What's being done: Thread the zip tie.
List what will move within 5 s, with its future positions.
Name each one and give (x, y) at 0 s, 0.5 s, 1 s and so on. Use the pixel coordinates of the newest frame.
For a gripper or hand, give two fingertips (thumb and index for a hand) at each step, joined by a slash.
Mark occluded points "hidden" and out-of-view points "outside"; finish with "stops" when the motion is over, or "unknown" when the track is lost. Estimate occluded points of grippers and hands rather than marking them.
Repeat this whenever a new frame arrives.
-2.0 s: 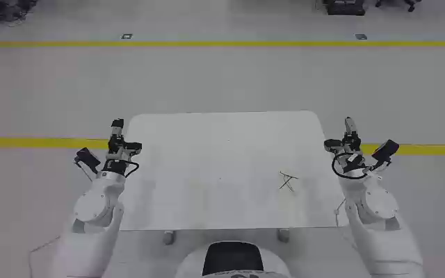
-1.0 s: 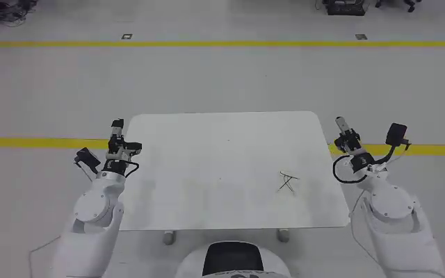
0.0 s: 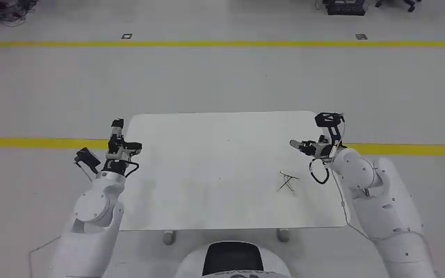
robot's right gripper: (288, 142)/(320, 142) (283, 146)/(314, 145) (273, 171)/(304, 157) (271, 181)/(301, 167) (270, 181)/(301, 169) (271, 181)/(304, 175) (271, 184)/(303, 177) (271, 186)/(302, 175) (272, 186)/(303, 175) (277, 184)/(299, 178) (280, 184)/(294, 179)

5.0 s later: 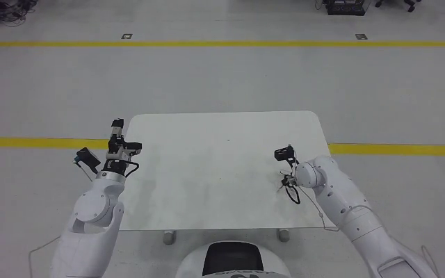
black zip tie: (288, 183) (288, 183) (288, 183) (288, 183) (287, 183) (287, 183) (286, 181) (287, 180) (289, 180) (287, 179) (275, 171)
robot's right gripper: (280, 184)/(294, 179) (281, 185)/(292, 182) (284, 185)/(289, 183) (285, 184)/(286, 184) (284, 184)/(288, 183) (284, 185)/(287, 184) (285, 183)/(286, 183) (285, 179)/(286, 179) (286, 177)/(286, 177) (285, 176)/(285, 176) (273, 167)/(273, 167)

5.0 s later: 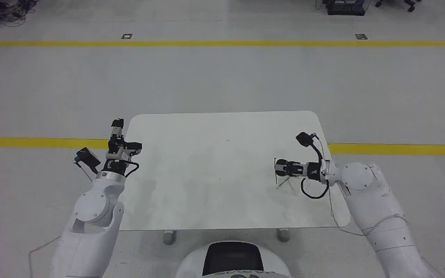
black zip tie: (275, 171) (274, 168) (270, 161) (270, 160) (269, 152) (266, 148) (266, 156) (270, 163) (273, 168) (270, 170) (267, 170)
robot's left gripper: (135, 145)/(118, 121) (135, 145)/(118, 121) (135, 145)/(118, 121) (135, 145)/(118, 121) (135, 145)/(118, 121) (135, 145)/(118, 121) (135, 145)/(118, 121) (135, 145)/(118, 121) (135, 145)/(118, 121) (158, 147)/(156, 126) (174, 151)/(178, 133)
robot's right gripper: (273, 167)/(273, 167) (273, 167)/(273, 167) (270, 156)/(270, 156) (270, 154)/(270, 154) (269, 144)/(269, 144) (271, 142)/(271, 142) (265, 149)/(265, 149) (272, 158)/(272, 158) (276, 164)/(275, 164) (273, 164)/(273, 164) (270, 165)/(270, 165)

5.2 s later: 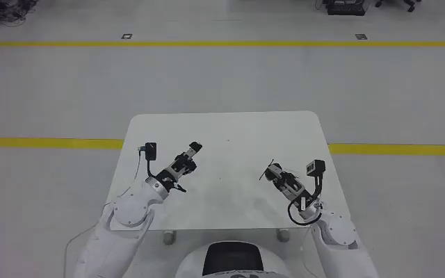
black zip tie: (266, 170) (266, 169) (261, 169) (263, 168) (265, 166) (265, 165) (262, 165) (260, 165) (259, 166) stops
robot's left gripper: (190, 161)/(197, 144) (202, 165)/(213, 150) (222, 170)/(233, 155) (226, 171)/(237, 157) (250, 174)/(261, 160) (249, 174)/(256, 159) (250, 178)/(258, 163) (249, 177)/(256, 162) stops
robot's right gripper: (268, 165)/(268, 165) (268, 164)/(268, 164) (261, 165)/(261, 165) (262, 163)/(262, 163) (270, 162)/(269, 162) (267, 161)/(267, 161) (265, 160)/(265, 160) (262, 161)/(262, 161) stops

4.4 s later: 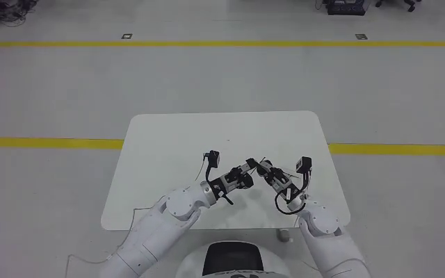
black zip tie: (257, 166) (257, 166) (256, 167) (256, 167) (256, 167) (255, 167) (251, 169) (245, 172) (246, 177) (244, 183) (243, 187)
robot's left gripper: (249, 178)/(254, 161) (249, 178)/(252, 161) (252, 175)/(255, 165) (253, 172)/(254, 165) (254, 169)/(254, 169) (253, 170)/(254, 169) (251, 170)/(251, 169) (242, 174)/(242, 174) (244, 178)/(244, 177) (241, 182)/(241, 181) (239, 190)/(239, 190)
robot's right gripper: (259, 161)/(259, 161) (259, 162)/(259, 162) (258, 162)/(258, 162) (259, 163)/(259, 163) (258, 163)/(258, 163) (257, 163)/(257, 164) (258, 163)/(258, 164) (270, 160)/(261, 178) (274, 165)/(263, 186) (271, 173)/(262, 193) (264, 175)/(252, 198)

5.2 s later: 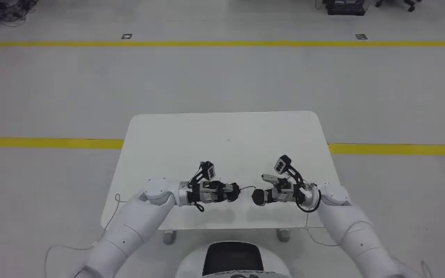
robot's left gripper: (239, 190)/(239, 190) (239, 191)/(239, 190) (238, 191)/(238, 191) (238, 192)/(238, 192) (237, 193)/(237, 193) (239, 197)/(239, 196) (239, 197)/(239, 197) (238, 196)/(238, 196) (238, 196)/(238, 196) (235, 205)/(236, 183) (236, 204)/(238, 177)
robot's right gripper: (264, 175)/(252, 198) (268, 174)/(255, 195) (260, 180)/(252, 191) (257, 182)/(253, 190) (257, 183)/(254, 188) (256, 183)/(254, 188) (255, 185)/(254, 186) (255, 186)/(254, 188) (255, 187)/(255, 188) (256, 184)/(256, 184) (257, 181)/(257, 181)

